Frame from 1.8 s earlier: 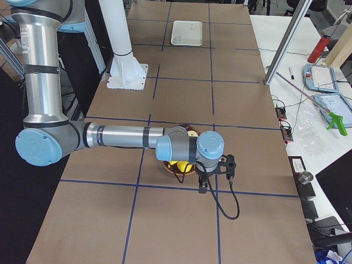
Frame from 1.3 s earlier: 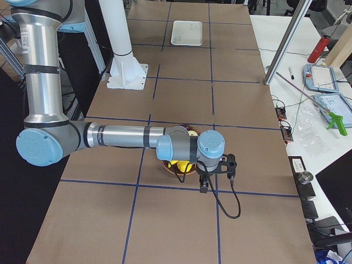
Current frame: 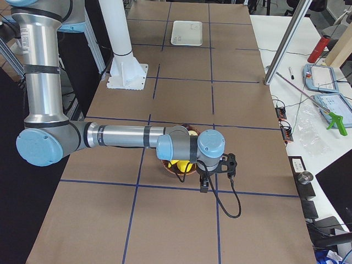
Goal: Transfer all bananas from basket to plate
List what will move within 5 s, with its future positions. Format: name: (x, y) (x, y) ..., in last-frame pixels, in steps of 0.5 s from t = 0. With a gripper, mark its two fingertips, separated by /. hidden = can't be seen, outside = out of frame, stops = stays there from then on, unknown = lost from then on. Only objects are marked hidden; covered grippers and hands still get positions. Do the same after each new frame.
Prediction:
robot's right gripper: (204, 167)/(203, 187) (205, 165)/(204, 184) (207, 156)/(208, 175) (201, 143)/(204, 162) (194, 126)/(197, 143) (184, 126)/(186, 141) (176, 131)/(177, 146) (173, 134)/(174, 150) (171, 136)/(172, 150) (171, 139)/(172, 152) (171, 142)/(172, 153)

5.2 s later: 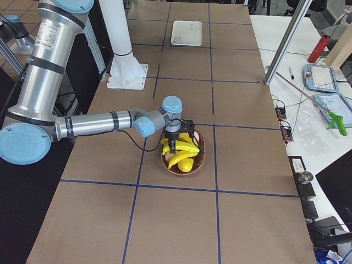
yellow banana: (181, 146) (182, 146) (183, 140) (185, 125) (193, 98) (197, 72) (194, 54) (191, 46) (189, 41) (187, 37) (187, 37)
robot's left gripper: outside/(199, 2) outside/(199, 2) outside/(199, 2) outside/(200, 2) outside/(204, 1) (211, 3)/(210, 6) (211, 15)/(212, 15) (210, 24)/(211, 22) (205, 33)/(209, 27) (197, 37)/(202, 31) (191, 41)/(196, 34)
robot's right gripper: (171, 142)/(172, 152) (172, 143)/(172, 150) (172, 140)/(173, 146) (174, 124)/(174, 131) (185, 97)/(186, 103) (190, 66)/(191, 72) (184, 50)/(185, 56) (178, 41)/(178, 47) (176, 36)/(177, 42) stops

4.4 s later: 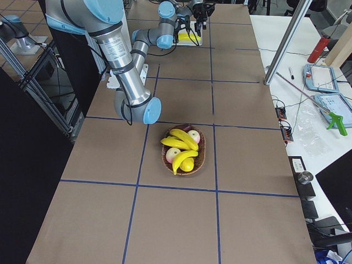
yellow banana: (187, 37) (187, 37) (187, 36) (187, 36) (187, 37) (188, 36) (194, 30) (199, 25) (198, 21) (195, 19) (193, 18)
robot's left gripper: (199, 37)/(204, 30) (193, 40)/(198, 33) (190, 43)/(194, 37) (189, 42)/(191, 39) (189, 41)/(191, 38) (190, 42)/(192, 39) (200, 37)/(202, 35) (205, 29)/(206, 28) (200, 24)/(201, 24) (197, 21)/(198, 22) (193, 18)/(194, 20)
robot's right gripper: (177, 35)/(177, 41) (177, 35)/(177, 41) (177, 35)/(177, 41) (177, 35)/(177, 41) (176, 31)/(177, 42) (175, 27)/(176, 41) (184, 32)/(184, 47) (194, 45)/(195, 59) (196, 54)/(197, 67) stops

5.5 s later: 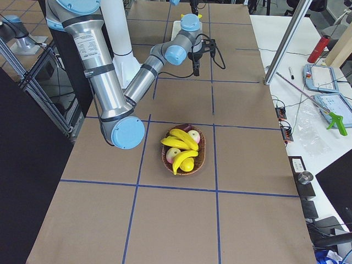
yellow banana: (191, 17) (191, 20) (191, 23) (191, 25) stops
robot's left gripper: (193, 19)/(195, 21) (195, 22)/(196, 24) (193, 25)/(194, 28) (192, 22)/(194, 27) (193, 20)/(195, 25) (198, 18)/(200, 24) (199, 19)/(201, 24) stops
robot's right gripper: (197, 62)/(197, 75) (199, 69)/(200, 83) (200, 71)/(201, 84) (200, 70)/(201, 84) (202, 78)/(203, 92) (197, 101)/(198, 116) (194, 111)/(192, 124) (188, 114)/(187, 126) (184, 120)/(183, 131) (180, 125)/(179, 136) (178, 127)/(177, 137)

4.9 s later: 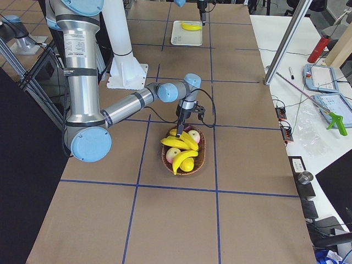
curved yellow banana: (185, 138) (184, 136) (183, 135) (188, 130) (194, 123) (202, 94) (197, 73) (191, 56) (189, 50) (187, 44) (187, 42)
robot's left gripper: (201, 21)/(202, 26) (201, 21)/(202, 26) (201, 21)/(202, 26) (201, 21)/(203, 26) (201, 21)/(203, 26) (202, 24)/(204, 28) (202, 33)/(204, 35) (200, 33)/(205, 30) (198, 35)/(203, 30) (193, 40)/(199, 35) (190, 44)/(196, 38)
robot's right gripper: (178, 127)/(177, 137) (177, 130)/(177, 138) (177, 129)/(176, 134) (177, 126)/(176, 131) (187, 118)/(186, 123) (196, 90)/(196, 94) (190, 66)/(191, 71) (182, 52)/(183, 58) (178, 46)/(180, 51) (179, 41)/(180, 47) (179, 38)/(181, 44)

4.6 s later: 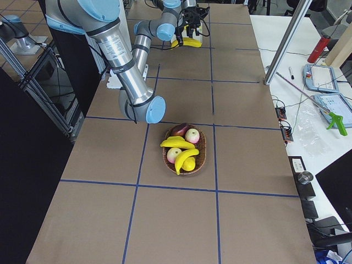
curved yellow banana: (187, 42) (187, 42) (187, 41) (187, 41) (187, 41) (194, 37) (200, 34) hidden hidden hidden hidden
robot's left gripper: (191, 42)/(197, 37) (190, 44)/(195, 39) (189, 45)/(194, 41) (190, 46)/(193, 43) (190, 46)/(192, 44) (195, 44)/(198, 42) (202, 38)/(204, 37) (203, 32)/(204, 32) (196, 28)/(197, 29) (191, 27)/(193, 28) (191, 28)/(193, 29)
robot's right gripper: (179, 40)/(180, 45) (179, 38)/(181, 44) (179, 38)/(181, 43) (180, 37)/(181, 43) (178, 32)/(182, 45) (182, 33)/(185, 46) (191, 44)/(192, 57) (193, 60)/(194, 70) (194, 62)/(195, 73) (194, 64)/(194, 75) (194, 66)/(194, 76)

